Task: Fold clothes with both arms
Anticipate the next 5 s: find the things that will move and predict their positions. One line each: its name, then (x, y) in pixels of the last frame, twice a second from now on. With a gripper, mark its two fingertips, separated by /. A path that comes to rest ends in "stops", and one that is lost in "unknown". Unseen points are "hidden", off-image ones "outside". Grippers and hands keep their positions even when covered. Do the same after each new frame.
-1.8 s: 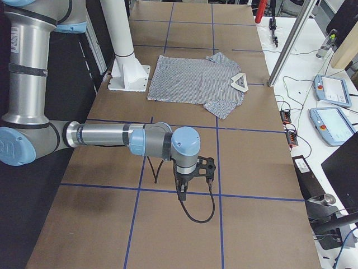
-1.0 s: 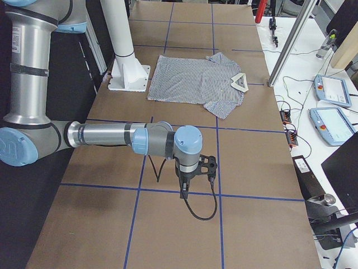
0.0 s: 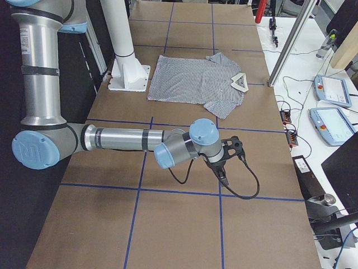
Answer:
robot's left gripper: outside (229, 6)/(224, 9) (227, 17)/(222, 20) stops
robot's right gripper: (218, 162)/(224, 181) (233, 132)/(236, 149) (233, 111)/(233, 125) (226, 109)/(226, 119) (225, 114)/(225, 121) (223, 115)/(222, 121) (222, 116)/(222, 121) (222, 116)/(222, 122) (222, 118)/(222, 119) (225, 110)/(225, 110) (225, 96)/(225, 96)

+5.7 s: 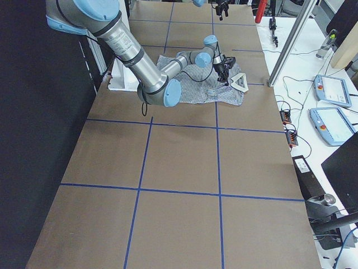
robot's left gripper: (226, 18)/(221, 22) (227, 18)/(221, 22) (226, 22)/(221, 26) (222, 33)/(220, 38) (218, 47)/(218, 50) (219, 51)/(219, 54) (220, 52)/(220, 55) (220, 52)/(220, 55) (220, 54)/(220, 54) (223, 54)/(223, 54) (223, 60)/(223, 60)
robot's right gripper: (227, 86)/(227, 86) (226, 86)/(226, 87) (230, 81)/(229, 87) (235, 87)/(236, 97) (235, 96)/(238, 107) stops

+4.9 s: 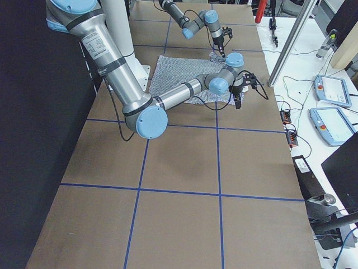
robot's left gripper: (224, 58)/(224, 58) (222, 70)/(222, 70) (221, 68)/(221, 72) (210, 55)/(209, 61) (196, 52)/(193, 57) (181, 50)/(179, 54) (170, 53)/(169, 57) (165, 54)/(164, 58) (162, 56)/(162, 59) (161, 57)/(161, 59) (161, 58)/(161, 58)
robot's right gripper: (235, 97)/(238, 108) (235, 97)/(238, 108) (235, 95)/(237, 107) (215, 88)/(214, 100) (181, 84)/(175, 94) (165, 82)/(159, 91) stops

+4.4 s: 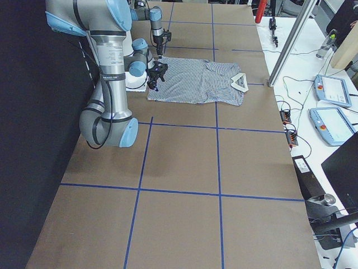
robot's left gripper: (162, 56)/(161, 60) (161, 58)/(161, 58) (160, 58)/(160, 58) (160, 58)/(160, 59) (160, 59)/(160, 59) (160, 58)/(160, 59) (160, 58)/(160, 58) (160, 58)/(160, 58) (157, 50)/(157, 50) (159, 30)/(159, 31) (177, 31)/(177, 31)
robot's right gripper: (164, 82)/(158, 91) (163, 82)/(157, 91) (159, 87)/(154, 95) (154, 92)/(149, 99) (151, 95)/(148, 100) (150, 96)/(147, 101) (149, 97)/(147, 101) (150, 97)/(150, 97) (153, 86)/(153, 86) (150, 70)/(150, 70) (170, 66)/(170, 66)

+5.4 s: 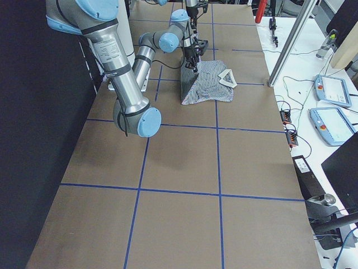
striped polo shirt: (205, 80) (207, 80) (209, 81) (210, 81) (210, 81) (210, 81) (210, 81) (210, 81) (210, 81) (210, 81) (215, 77)
robot's left gripper: (196, 34)/(196, 34) (212, 42)/(212, 43) (221, 50)/(221, 50) (223, 53)/(223, 53) (222, 53)/(222, 55) (213, 47)/(211, 53) (196, 54)/(195, 58) (189, 60)/(189, 62) (189, 61)/(189, 62) (196, 58)/(196, 58) (215, 49)/(215, 50)
robot's right gripper: (196, 72)/(196, 72) (214, 81)/(214, 81) (225, 91)/(225, 91) (228, 97)/(228, 97) (230, 98)/(229, 100) (233, 94)/(232, 104) (232, 94)/(232, 104) (232, 94)/(232, 105) stops

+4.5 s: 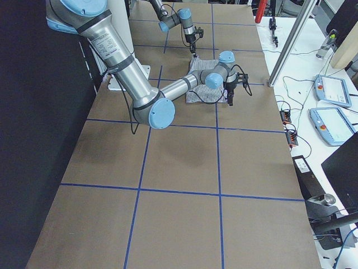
striped polo shirt: (210, 81) (215, 77) (220, 72) (225, 68) (225, 68) (226, 68) (226, 68) (225, 70) (224, 75) (223, 79) (221, 82)
robot's left gripper: (195, 58)/(195, 58) (215, 50)/(215, 50) (237, 48)/(237, 49) (240, 44)/(240, 46) (241, 39)/(239, 46) stops
robot's right gripper: (232, 95)/(231, 105) (232, 97)/(230, 107) (231, 98)/(230, 109) (231, 97)/(229, 107) (232, 86)/(228, 93) (232, 81)/(228, 87) (230, 80)/(227, 86) (230, 83)/(227, 87) (229, 84)/(229, 85) (220, 90)/(219, 91) (212, 98)/(211, 99)

